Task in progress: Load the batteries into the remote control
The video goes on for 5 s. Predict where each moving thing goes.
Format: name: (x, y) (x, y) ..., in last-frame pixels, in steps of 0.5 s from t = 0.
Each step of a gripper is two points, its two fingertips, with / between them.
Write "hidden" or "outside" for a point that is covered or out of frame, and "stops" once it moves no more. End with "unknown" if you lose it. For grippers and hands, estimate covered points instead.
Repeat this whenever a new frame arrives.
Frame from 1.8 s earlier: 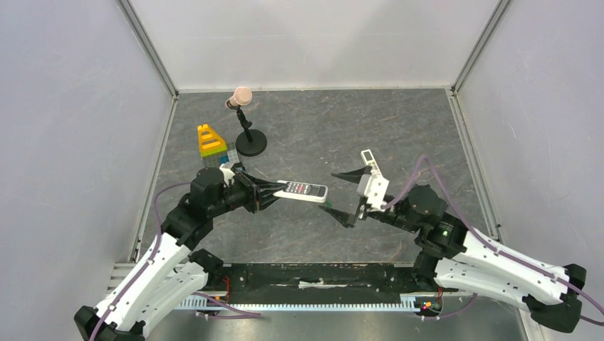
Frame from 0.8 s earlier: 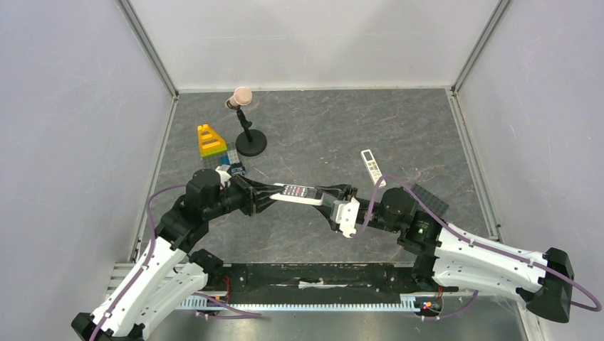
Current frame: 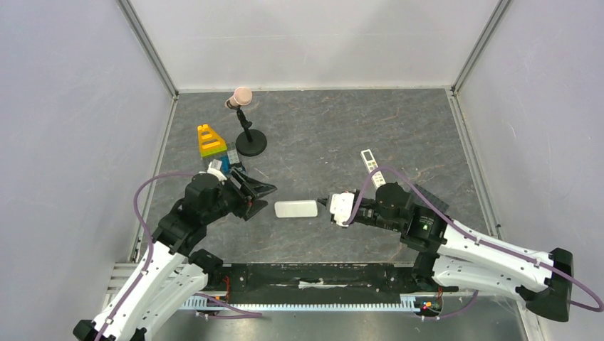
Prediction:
white remote control: (296, 209) (295, 208) (295, 208) (295, 209) (295, 211) (294, 212) (297, 213) (299, 213) (303, 210) (308, 205) (310, 204)
white battery cover: (285, 209) (285, 210) (285, 210) (285, 211) (285, 216) (285, 218) (292, 222) (298, 224) (304, 222) (312, 217) (316, 216)
left gripper: (277, 188)/(267, 203) (276, 193)/(267, 199) (294, 193)/(285, 203) (316, 193)/(306, 213) (324, 192)/(310, 211) (322, 197)/(306, 214) (314, 203)/(297, 209) (310, 203)/(293, 208) (311, 197)/(294, 209) (314, 192)/(299, 208) (314, 191)/(300, 209)
right gripper: (318, 200)/(322, 204) (319, 199)/(318, 213) (325, 201)/(322, 221) (332, 204)/(329, 232) (338, 205)/(335, 234) (339, 205)/(335, 234) (339, 206)/(331, 229) (335, 207)/(322, 224) (326, 209)/(311, 220) (319, 209)/(309, 216) (318, 208)/(311, 214)

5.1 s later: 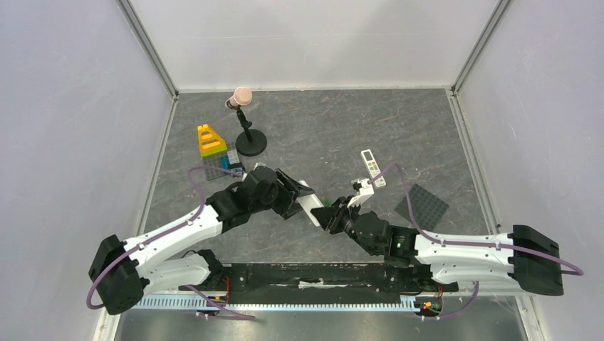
white remote control: (311, 203) (310, 203) (309, 200) (307, 203) (305, 211) (302, 212) (295, 204) (286, 194) (283, 201) (281, 207) (268, 204)
white battery cover: (317, 216) (319, 216) (318, 215) (317, 218) (317, 225) (316, 226) (325, 222) (336, 216) (348, 215) (354, 219) (355, 219)
left gripper: (314, 191)/(300, 209) (314, 193)/(302, 204) (310, 194)/(301, 201) (308, 198)/(301, 205) (305, 206)/(298, 212) (300, 204)/(293, 211) (294, 198)/(287, 205) (286, 192)/(279, 199) (285, 198)/(278, 205) (284, 204)/(277, 211) (271, 201)/(265, 210)
right gripper: (318, 207)/(311, 213) (318, 206)/(312, 212) (318, 205)/(312, 210) (317, 208)/(311, 214) (317, 217)/(312, 222) (318, 217)/(312, 223) (324, 214)/(320, 220) (333, 209)/(331, 216) (338, 200)/(339, 213) (337, 192)/(340, 213) (321, 192)/(329, 205)

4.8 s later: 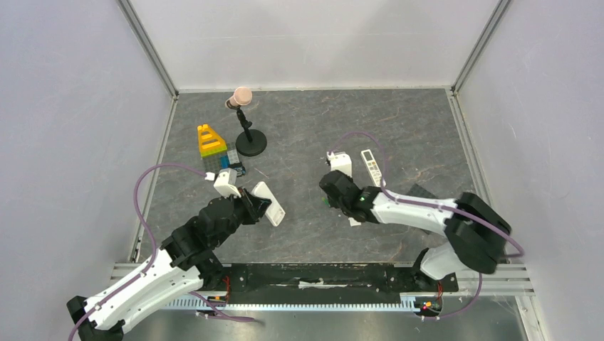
white remote control: (268, 203) (268, 206) (267, 208) (264, 204) (264, 202) (277, 208) (290, 214) (303, 214) (315, 214) (317, 217) (317, 219)
green battery: (327, 203) hidden hidden hidden hidden hidden (322, 205) (321, 215) (320, 225) hidden hidden
left gripper: (272, 201)/(265, 209) (271, 203)/(265, 211) (270, 205)/(264, 213) (267, 202)/(260, 210) (266, 200)/(260, 208) (280, 207)/(272, 214) (292, 213)/(284, 218) (303, 209)/(297, 214) (314, 204)/(310, 210) stops
right gripper: (323, 191)/(330, 204) (318, 193)/(327, 207) (313, 196)/(323, 211) (304, 203)/(315, 218) (299, 209)/(310, 223) (312, 206)/(317, 216) (325, 204)/(324, 210) (324, 213)/(323, 219) (323, 222)/(323, 228) (320, 226)/(320, 233) (315, 229)/(317, 237)

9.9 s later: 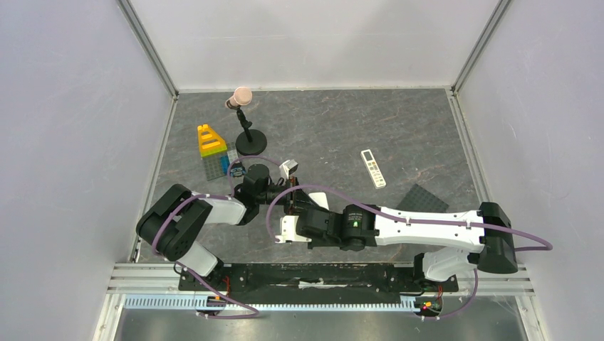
white remote control: (320, 217) (320, 217) (322, 216) (322, 213) (319, 206) (306, 197) hidden hidden hidden (262, 178) (262, 182)
green battery: hidden hidden hidden hidden (323, 221) (312, 212) hidden hidden hidden hidden hidden
left gripper: (318, 204)/(311, 211) (319, 205)/(312, 212) (321, 205)/(314, 211) (319, 200)/(313, 207) (321, 199)/(313, 205) (309, 195)/(300, 200) (322, 212)/(312, 219) (336, 220)/(326, 229) (316, 207)/(306, 214) (269, 181)/(257, 183) (267, 181)/(255, 184)
right gripper: (307, 229)/(309, 237) (306, 230)/(308, 238) (306, 225)/(308, 235) (312, 218)/(315, 233) (324, 210)/(337, 232) (336, 213)/(342, 230) (336, 213)/(332, 231) (343, 214)/(338, 235) (330, 214)/(330, 234) (301, 213)/(311, 230) (302, 213)/(313, 228)

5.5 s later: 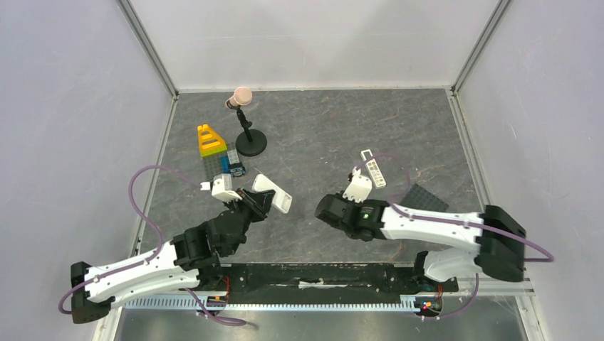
white remote control: (273, 193) (283, 194) (280, 192) (280, 194) (281, 197) (286, 200) (291, 203) (294, 207) (296, 215) (300, 227) (306, 228)
left gripper: (275, 192)/(267, 200) (282, 191)/(275, 200) (278, 189)/(272, 198) (279, 191)/(271, 200) (280, 194)/(272, 202) (284, 196)/(277, 206) (289, 200)/(281, 209) (281, 205)/(274, 212) (282, 214)/(274, 219) (297, 224)/(288, 230) (305, 226)/(296, 232)
right gripper: (319, 205)/(321, 217) (324, 185)/(326, 196) (322, 193)/(326, 206) (318, 208)/(326, 222) (315, 212)/(326, 228) (310, 201)/(323, 217) (302, 204)/(308, 212) (305, 207)/(312, 214) (309, 214)/(315, 219) (312, 221)/(317, 226) (316, 218)/(322, 223)

